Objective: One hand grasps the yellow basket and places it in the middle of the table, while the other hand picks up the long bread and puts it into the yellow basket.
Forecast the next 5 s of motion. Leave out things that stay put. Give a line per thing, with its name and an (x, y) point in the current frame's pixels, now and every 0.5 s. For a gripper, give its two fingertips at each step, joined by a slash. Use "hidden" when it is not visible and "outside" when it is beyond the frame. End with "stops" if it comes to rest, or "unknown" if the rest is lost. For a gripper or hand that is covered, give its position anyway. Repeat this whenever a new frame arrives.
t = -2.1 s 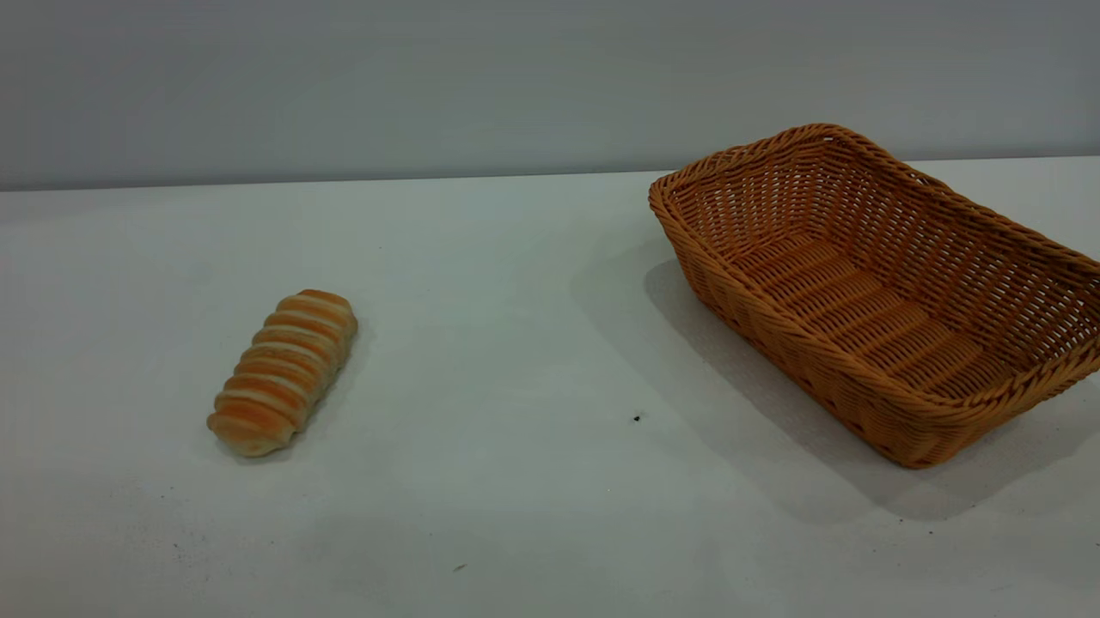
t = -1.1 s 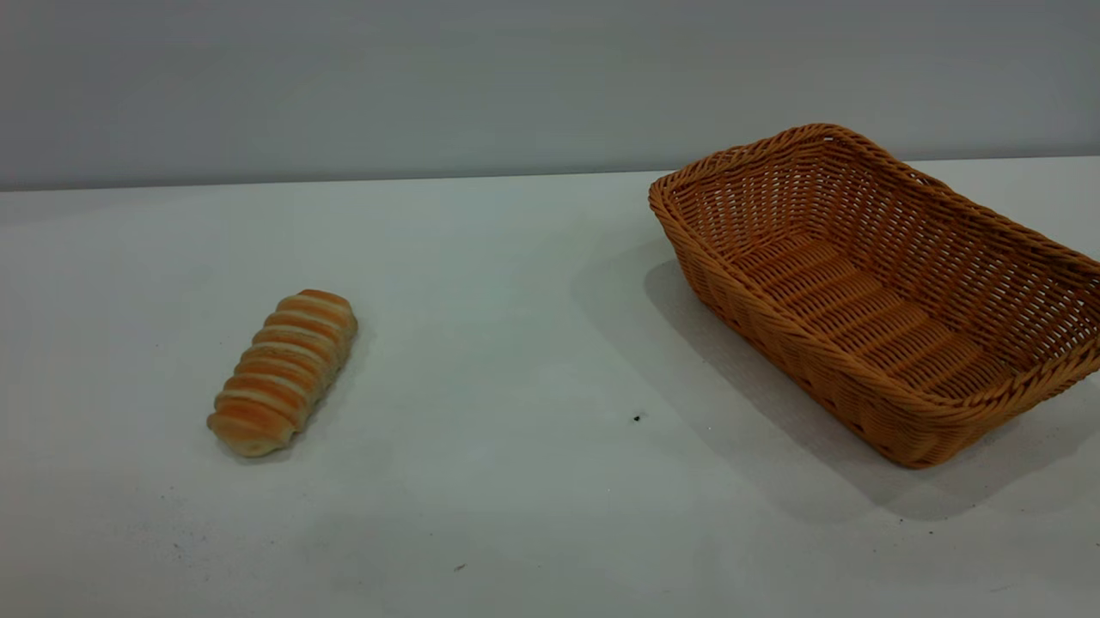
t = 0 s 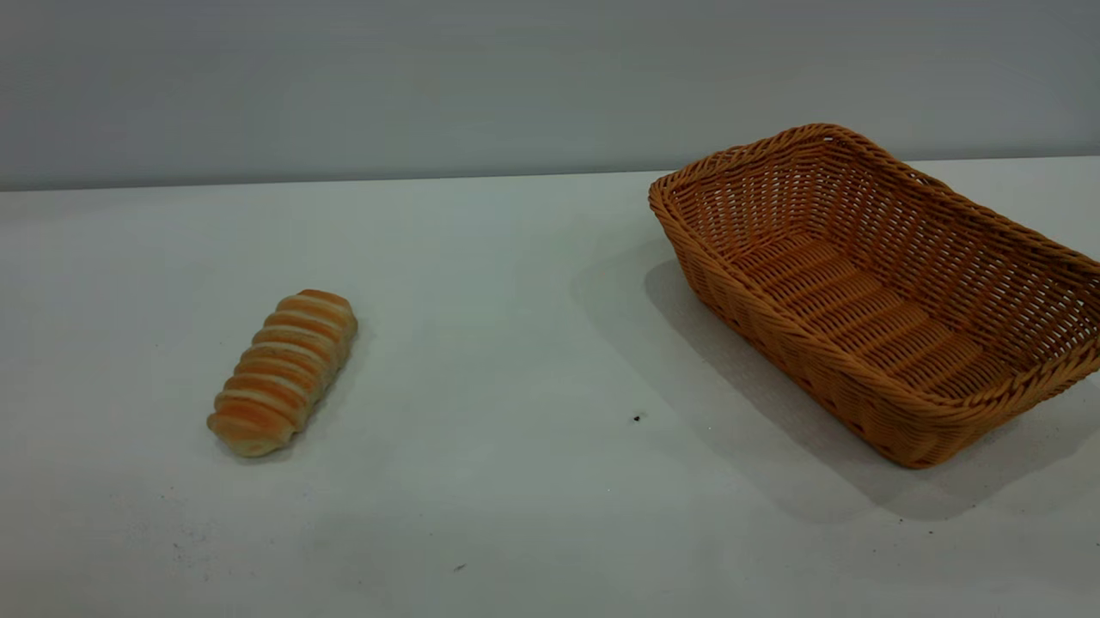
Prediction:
robot's right gripper: outside outside outside outside outside outside outside outside outside outside (1087, 347)/outside

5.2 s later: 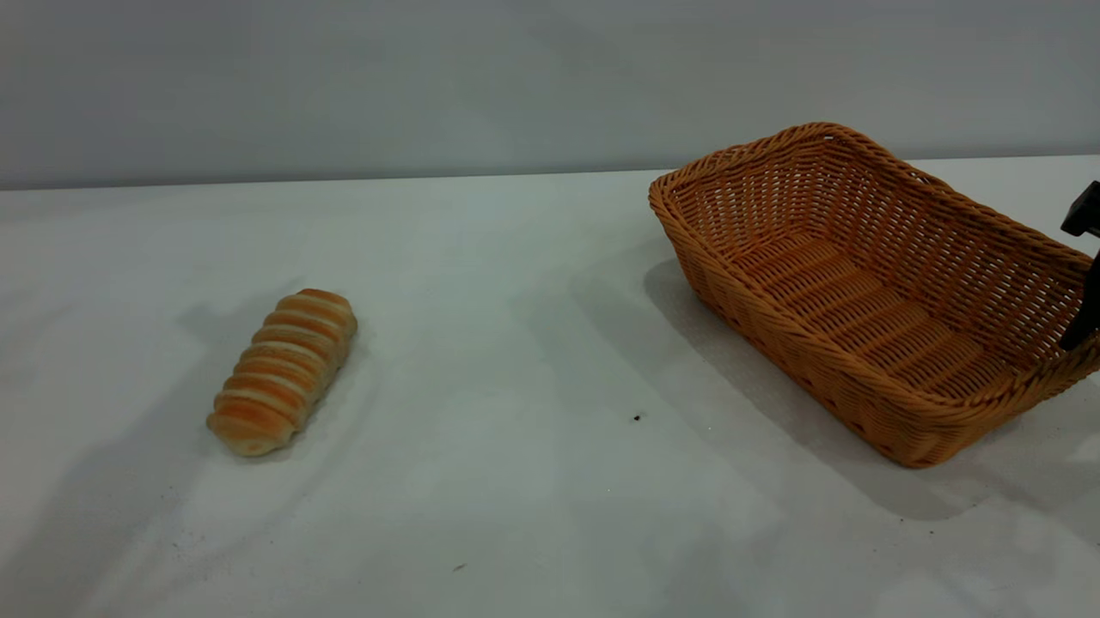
yellow-brown wicker basket: (883, 292) (883, 292) (883, 292) (841, 300) (817, 318) (770, 346) (629, 388) (581, 382) (554, 379) stops
robot's right gripper: (1080, 343)/outside (1025, 335)/outside (1008, 397)/(1094, 439) (985, 408)/(1027, 428) (991, 397)/(1000, 400) (976, 369)/(984, 370) (831, 387)/(838, 388) (782, 401)/(789, 403) (745, 411)/(752, 413) (724, 392)/(768, 407) (728, 329)/(788, 347)

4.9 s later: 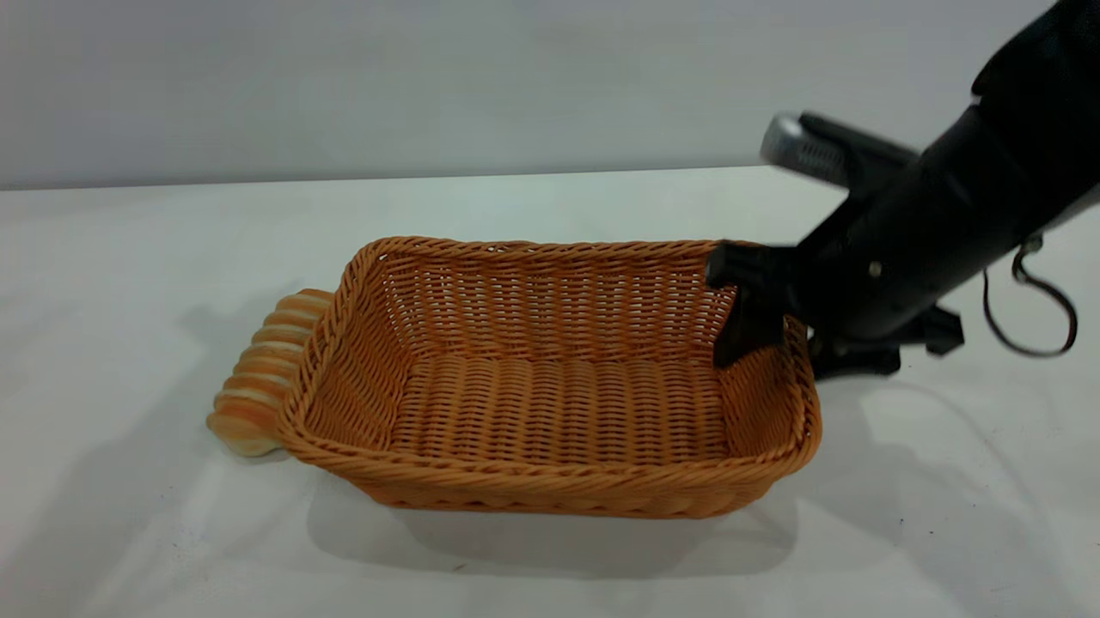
long striped bread: (284, 373) (284, 373) (284, 373) (284, 373) (284, 373) (284, 373) (284, 373) (284, 373) (284, 373) (298, 368) (280, 337)
robot's left gripper: outside outside outside outside (136, 60)/(192, 68) (161, 205)/(213, 209) (227, 302)/(272, 300) (223, 328)/(265, 325) (231, 354)/(274, 351) (266, 356)/(304, 354) (285, 364)/(291, 363)
robot's right gripper: (723, 357)/(783, 375) (799, 253)/(860, 271) (906, 153)/(972, 165) outside outside outside outside outside outside outside outside

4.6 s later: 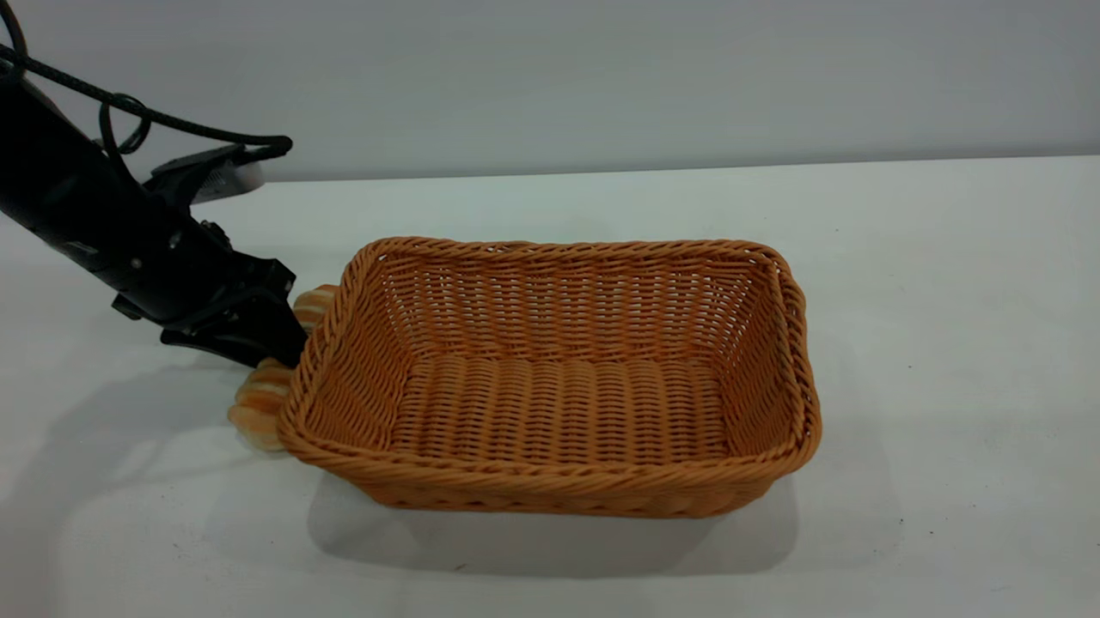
long striped bread: (301, 367) (277, 333) (253, 299) (297, 204) (400, 178) (475, 278) (492, 324) (502, 361) (501, 376) (498, 389) (497, 393)
robot's left gripper: (268, 361)/(305, 359) (285, 364)/(290, 364) (242, 310)/(246, 310) (233, 151)/(238, 152) (384, 154)/(387, 155) (465, 262)/(466, 264) (487, 289)/(489, 292) (487, 294)/(494, 303) (490, 229)/(513, 248) outside outside

